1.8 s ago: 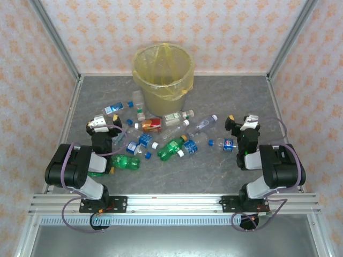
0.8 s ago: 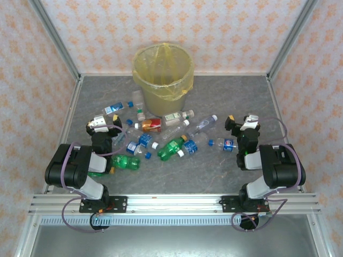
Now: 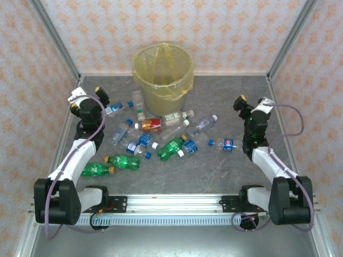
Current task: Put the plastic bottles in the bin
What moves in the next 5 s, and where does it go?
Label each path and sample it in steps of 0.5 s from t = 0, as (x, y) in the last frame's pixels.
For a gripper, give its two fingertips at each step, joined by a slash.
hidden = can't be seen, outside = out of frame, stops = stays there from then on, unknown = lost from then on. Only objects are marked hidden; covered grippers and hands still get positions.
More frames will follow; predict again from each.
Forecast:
clear Pepsi bottle with blue cap: (227, 145) (227, 145) (227, 145) (226, 144) (225, 144) (224, 144) (225, 143) (225, 141) (226, 139) (229, 110) (209, 69)
robot's left gripper: (78, 102)/(96, 90) (97, 114)/(111, 102) (123, 119)/(138, 110) (134, 113)/(151, 107) (134, 111)/(151, 106) (135, 112)/(152, 108) (132, 109)/(150, 105) (128, 110)/(146, 104) (127, 110)/(145, 105) (125, 110)/(144, 104) (116, 108)/(134, 101)
robot's right gripper: (243, 97)/(261, 106) (244, 92)/(257, 105) (232, 116)/(242, 132) (230, 127)/(237, 144) (231, 124)/(238, 141) (224, 136)/(231, 154) (222, 131)/(230, 147) (225, 133)/(231, 146) (226, 132)/(231, 140) (232, 103)/(236, 111) (216, 52)/(222, 59)

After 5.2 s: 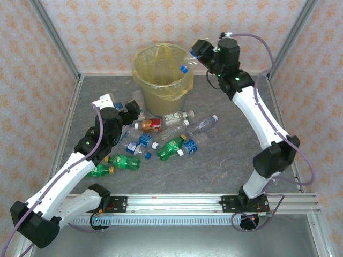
clear Pepsi bottle with blue cap: (195, 54) (171, 59) hidden hidden hidden hidden hidden hidden hidden hidden hidden
green bottle with yellow cap: (95, 170) (95, 170) (95, 170) (95, 170) (95, 170) (95, 170) (94, 170) (96, 169) (99, 167) (103, 167) (100, 161)
robot's left gripper: (113, 109)/(132, 102) (107, 115)/(126, 107) (107, 117)/(125, 108) (107, 120)/(125, 110) (108, 134)/(122, 120) (102, 159)/(112, 141) (89, 170)/(96, 150) (88, 175)/(96, 156) (88, 172)/(96, 153) (94, 176)/(102, 159) (94, 170)/(100, 159)
robot's right gripper: (196, 45)/(203, 51) (168, 50)/(178, 55) (166, 49)/(183, 57) (177, 51)/(196, 59) (196, 73)/(214, 81) (208, 84)/(226, 93) (210, 87)/(228, 96) (211, 87)/(229, 96) (211, 88)/(228, 97) stops

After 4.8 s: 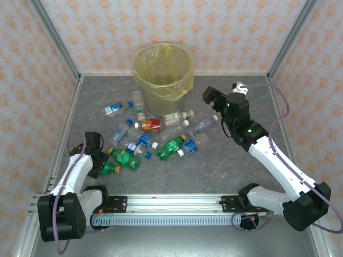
green bottle with yellow cap: (102, 167) (98, 152) (103, 108) (132, 67) (152, 61) hidden hidden hidden hidden hidden hidden
robot's left gripper: (95, 173)/(102, 161) (90, 156)/(94, 145) (89, 114)/(94, 103) (122, 60)/(131, 52) (145, 58)/(157, 54) (138, 57)/(161, 51) (125, 66)/(148, 59) (105, 107)/(122, 94) (106, 149)/(117, 133) (114, 170)/(123, 154) (118, 168)/(124, 157)
robot's right gripper: (210, 89)/(227, 98) (207, 87)/(224, 96) (204, 81)/(221, 90) (203, 81)/(220, 89) (207, 81)/(224, 90) (206, 82)/(223, 90) (201, 83)/(218, 91) (190, 85)/(207, 91) (183, 88)/(200, 92) stops

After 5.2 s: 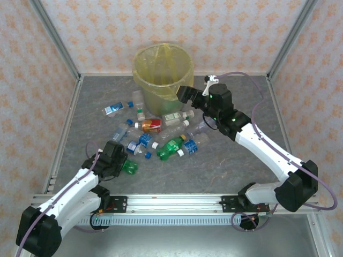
green bottle with yellow cap: (122, 163) (119, 143) (123, 94) (137, 67) (144, 60) (157, 77) (170, 82) (162, 86) (160, 87) stops
robot's left gripper: (118, 167)/(123, 157) (113, 146)/(118, 136) (114, 93)/(122, 84) (129, 54)/(139, 47) (138, 57)/(149, 53) (134, 58)/(151, 51) (128, 58)/(149, 49) (123, 70)/(144, 62) (115, 75)/(137, 70) stops
robot's right gripper: (180, 89)/(197, 93) (178, 90)/(195, 94) (181, 90)/(198, 94) (188, 89)/(205, 93) (191, 89)/(208, 94) (191, 89)/(209, 94) (195, 94)/(212, 101) (193, 121)/(207, 131) (190, 135)/(201, 147) (192, 140)/(200, 151) (198, 135)/(205, 144)

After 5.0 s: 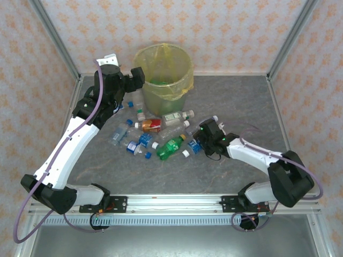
blue-label bottle with white cap: (198, 143) (206, 107) (200, 68) (189, 58) (180, 70) (172, 81) stops
robot's left gripper: (115, 76)/(137, 70) (115, 76)/(137, 70) (114, 75)/(136, 69) (101, 76)/(124, 68) (94, 81)/(118, 73) (96, 86)/(119, 78) (105, 97)/(127, 91) (114, 104)/(134, 99) (121, 101)/(140, 94) (125, 94)/(144, 86) (126, 90)/(146, 83)
robot's right gripper: (197, 137)/(204, 145) (209, 105)/(217, 113) (203, 56)/(213, 63) (183, 38)/(194, 42) (175, 41)/(195, 46) (174, 41)/(195, 46) (186, 48)/(206, 58) (205, 88)/(221, 101) (204, 113)/(217, 124) (199, 118)/(210, 129) (201, 121)/(209, 130)

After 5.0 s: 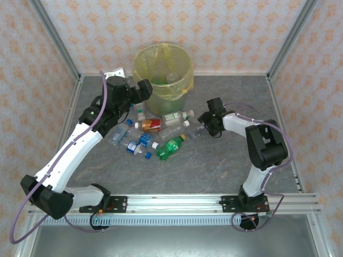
blue-label bottle with white cap: (172, 81) (172, 81) (172, 81) (172, 81) (172, 81) (170, 84) (168, 86) stops
purple-tinted clear bottle: (204, 127) (208, 124) (204, 90) (200, 56) (177, 46) (161, 65) hidden hidden hidden hidden hidden
robot's left gripper: (126, 90)/(146, 83) (124, 89)/(144, 82) (120, 89)/(140, 81) (117, 88)/(137, 80) (111, 90)/(131, 81) (107, 94)/(128, 85) (107, 96)/(128, 87) (110, 112)/(129, 102) (103, 119)/(121, 109) (108, 115)/(116, 100) (113, 116)/(116, 101)
robot's right gripper: (201, 121)/(209, 130) (205, 119)/(212, 125) (214, 87)/(221, 93) (204, 44)/(213, 50) (175, 37)/(184, 40) (162, 35)/(181, 40) (162, 37)/(182, 42) (171, 40)/(191, 46) (180, 52)/(201, 57) (184, 56)/(205, 60) (188, 62)/(209, 63)

